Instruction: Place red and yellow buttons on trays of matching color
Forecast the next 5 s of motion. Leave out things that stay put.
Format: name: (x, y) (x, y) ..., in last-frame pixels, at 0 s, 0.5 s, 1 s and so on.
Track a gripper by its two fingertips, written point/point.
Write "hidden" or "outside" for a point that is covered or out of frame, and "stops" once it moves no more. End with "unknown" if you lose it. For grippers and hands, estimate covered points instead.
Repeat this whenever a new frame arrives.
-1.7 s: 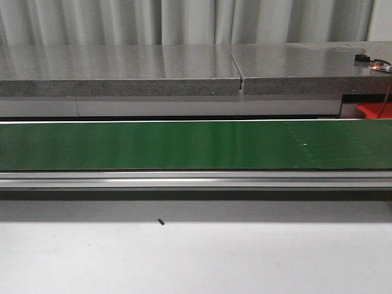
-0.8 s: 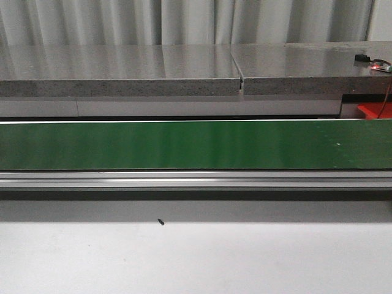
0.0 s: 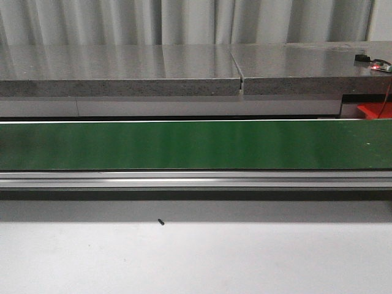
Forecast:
red mushroom push button: hidden (1, 127) (2, 124) (10, 122) (25, 122) (42, 121) (61, 121) (81, 121) (100, 121) (119, 121) (137, 121)

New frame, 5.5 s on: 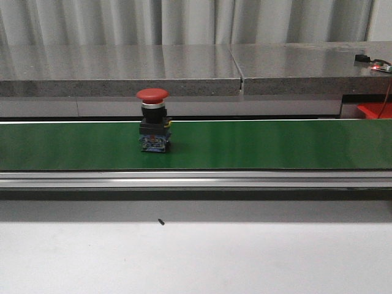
red mushroom push button: (154, 120) (172, 120) (190, 120) (208, 120) (227, 120) (246, 120) (264, 120) (283, 119) (304, 120) (324, 86) hidden
red mushroom push button: hidden hidden hidden (1, 134) (2, 126) (16, 125) (30, 124) (46, 124) (64, 124) (83, 123) (101, 123)
robot's right gripper: outside outside outside outside outside outside (329, 85)/(365, 86) (298, 101)/(331, 101) (291, 119)/(319, 117) (298, 104)/(317, 104) outside

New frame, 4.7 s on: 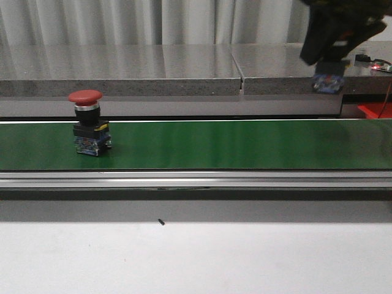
red mushroom push button: (90, 123) (108, 123) (127, 123) (145, 123) (163, 123) (181, 123) (200, 123) (219, 122) (238, 122) (257, 122) (276, 122)
robot's right gripper: (324, 57)/(342, 59) outside outside outside outside outside outside outside (384, 19)/outside (330, 74)/(356, 73) (308, 95)/(333, 89)

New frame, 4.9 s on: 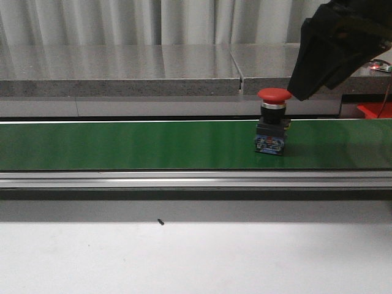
red mushroom push button: (273, 122) (292, 121) (327, 93) (363, 65) hidden hidden hidden hidden hidden hidden hidden
robot's right gripper: (309, 92)/(334, 87) (303, 108)/(328, 102) (306, 106)/(322, 102) (313, 76)/(329, 73) outside outside outside outside outside outside outside

